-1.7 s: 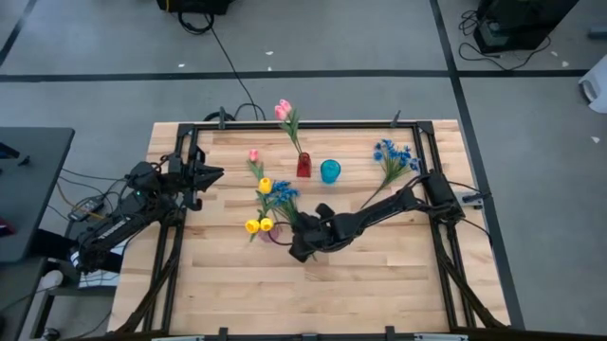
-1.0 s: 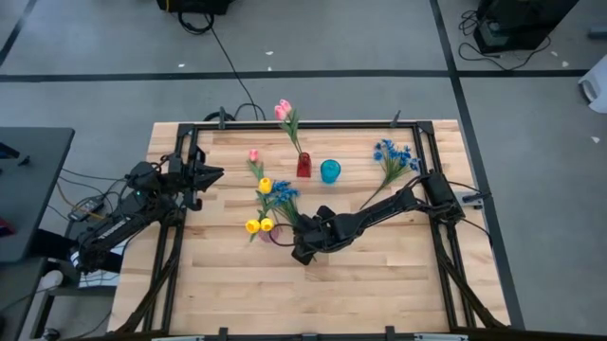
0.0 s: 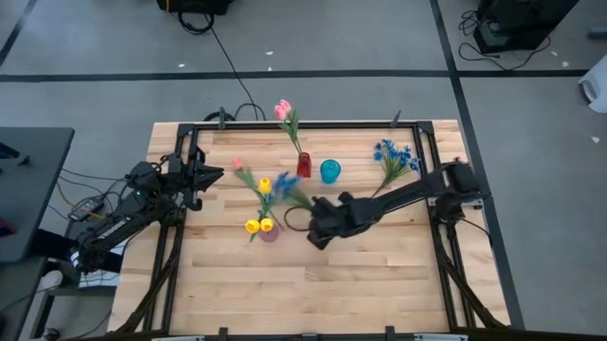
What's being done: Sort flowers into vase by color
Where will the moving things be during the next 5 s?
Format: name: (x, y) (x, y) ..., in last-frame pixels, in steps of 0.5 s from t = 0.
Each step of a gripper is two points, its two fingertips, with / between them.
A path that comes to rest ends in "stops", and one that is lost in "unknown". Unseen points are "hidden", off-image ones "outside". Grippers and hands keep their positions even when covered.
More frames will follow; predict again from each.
blue flower bunch: (298, 197) (309, 170) (320, 143) (331, 116) (325, 117) (320, 119) (314, 121) (306, 132) (306, 139) stops
robot's right gripper: (323, 220)/(323, 219) (348, 189)/(349, 188) (336, 174)/(337, 173) (336, 150)/(337, 150) (322, 149)/(323, 148) (325, 150)/(326, 149) (326, 150)/(327, 149) (324, 159)/(326, 157) (324, 169)/(332, 163) (349, 180)/(356, 177) (336, 174)/(342, 169)

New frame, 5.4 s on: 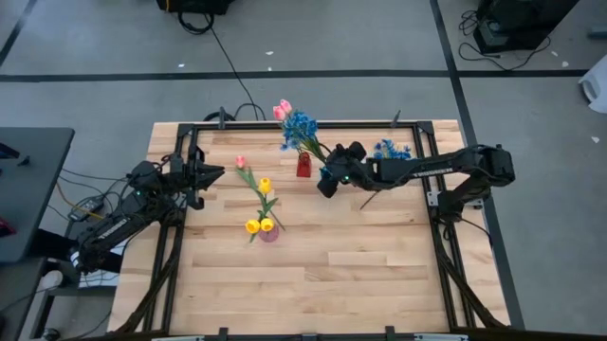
blue flower bunch: (306, 139) (306, 139) (311, 137) (321, 145) (331, 148) (327, 155) (321, 159) (315, 159) stops
robot's right gripper: (320, 169)/(331, 156) (315, 157)/(323, 149) (319, 153)/(320, 152) (322, 159)/(324, 158) (329, 161)/(330, 160) (324, 167)/(326, 166) (323, 173)/(327, 168) (321, 182)/(331, 170) (341, 190)/(351, 182) (371, 193)/(380, 192) (374, 187)/(386, 188)

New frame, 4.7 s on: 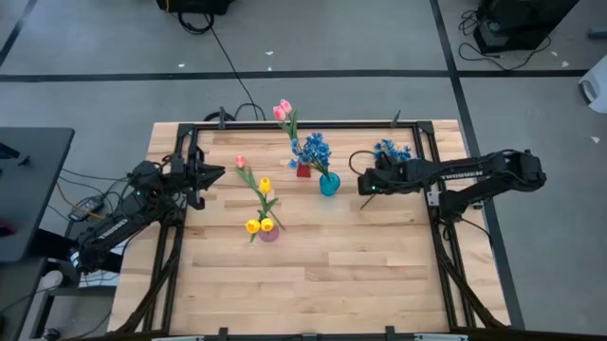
blue flower bunch: (391, 169) (391, 169) (390, 170) (384, 169) (364, 143) (352, 130) (344, 136) (340, 141) (338, 145) (340, 144) (349, 140)
robot's right gripper: (372, 185)/(382, 184) (374, 191)/(386, 192) (383, 183)/(392, 183) (385, 183)/(386, 183) (366, 159)/(367, 159) (350, 146)/(351, 145) (339, 153)/(340, 153) (341, 152)/(342, 151) (334, 159)/(335, 158) (340, 155)/(341, 155) (347, 149)/(348, 149)

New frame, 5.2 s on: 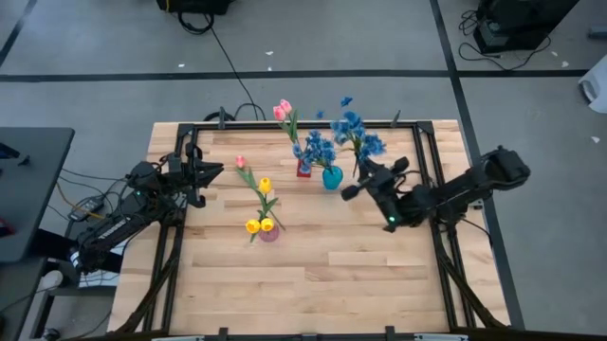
blue flower bunch: (356, 139) (342, 157) (329, 175) (316, 192) (330, 204) (340, 215) (340, 215) (341, 215) (343, 214) (365, 201) (364, 168)
robot's right gripper: (358, 151)/(359, 151) (336, 163)/(337, 162) (323, 180)/(324, 179) (330, 205)/(331, 204) (350, 220)/(351, 219) (359, 230)/(366, 226) (364, 234)/(372, 229) (357, 233)/(364, 227) (356, 228)/(357, 227) (381, 227)/(382, 226) (377, 172)/(378, 172)

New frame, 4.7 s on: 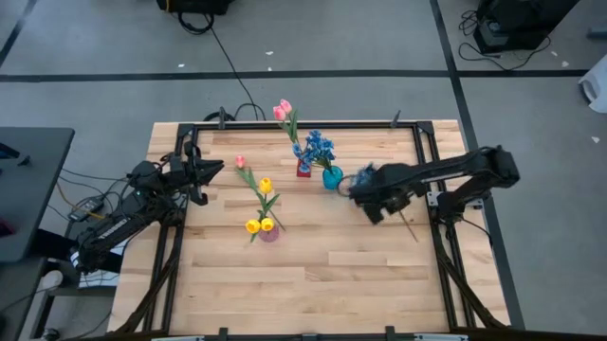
blue flower bunch: (318, 156) (316, 156) (316, 155) (316, 152) (314, 163) (320, 176) stops
blue flower bunch: (379, 192) (354, 152) (347, 127) (335, 137) (330, 152) (334, 158) stops
robot's left gripper: (223, 162)/(224, 165) (223, 162)/(224, 165) (223, 162)/(224, 165) (223, 162)/(224, 165) (223, 162)/(224, 165) (224, 162)/(224, 165) (225, 167)/(226, 170) (225, 162)/(226, 165) (231, 156)/(232, 158) (243, 171)/(243, 172) (253, 185)/(254, 186)
robot's right gripper: (396, 209)/(397, 209) (353, 159)/(354, 158) (338, 141)/(339, 140) (332, 150)/(333, 150) (329, 163)/(330, 161) (327, 172)/(335, 165) (345, 183)/(354, 174) (351, 197)/(358, 188) (334, 196)/(336, 186) (333, 207)/(333, 197) (326, 216)/(325, 209)

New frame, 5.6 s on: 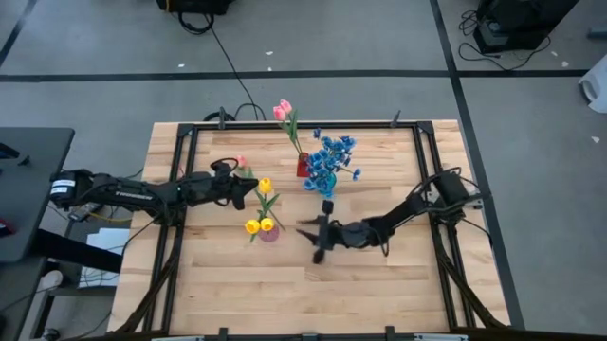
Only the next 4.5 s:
pink glass vase: (268, 230) (268, 230) (268, 230) (271, 229) (297, 226) (340, 212) (365, 181) (371, 170) (372, 164) (372, 164)
yellow tulips: (263, 211) (263, 211) (263, 211) (260, 218) (282, 221) (336, 197) (374, 162) (383, 146) (386, 135) (386, 135)
robot's right gripper: (296, 229)/(297, 222) (275, 232)/(277, 212) (256, 233)/(260, 211) (257, 230)/(258, 223) (280, 230)/(281, 222) (336, 219)/(336, 211) (363, 172)/(367, 166) (371, 149)/(376, 145) (366, 154)/(373, 147) (366, 161)/(379, 148)

